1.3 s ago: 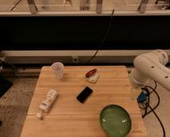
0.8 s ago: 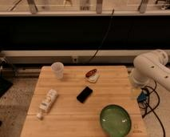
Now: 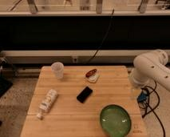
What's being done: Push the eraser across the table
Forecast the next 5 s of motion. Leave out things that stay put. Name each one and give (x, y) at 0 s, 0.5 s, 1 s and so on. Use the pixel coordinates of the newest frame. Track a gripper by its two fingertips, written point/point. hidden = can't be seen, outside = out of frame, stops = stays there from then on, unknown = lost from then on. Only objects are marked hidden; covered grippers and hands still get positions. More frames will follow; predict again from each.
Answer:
robot's right gripper: (132, 99)/(128, 80) (131, 99)/(126, 80) (123, 98)/(118, 79) (116, 97)/(111, 79) (112, 99)/(106, 81) (110, 100)/(104, 83) (109, 100)/(104, 83) (108, 100)/(103, 84) (106, 96)/(103, 88) (103, 92)/(103, 91) (98, 91)/(98, 90)

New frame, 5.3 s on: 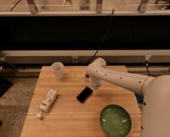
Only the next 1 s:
black eraser: (84, 95) (79, 97) (74, 98)
robot's right gripper: (94, 92)/(94, 91) (88, 94)/(87, 93) (80, 95)/(79, 95)

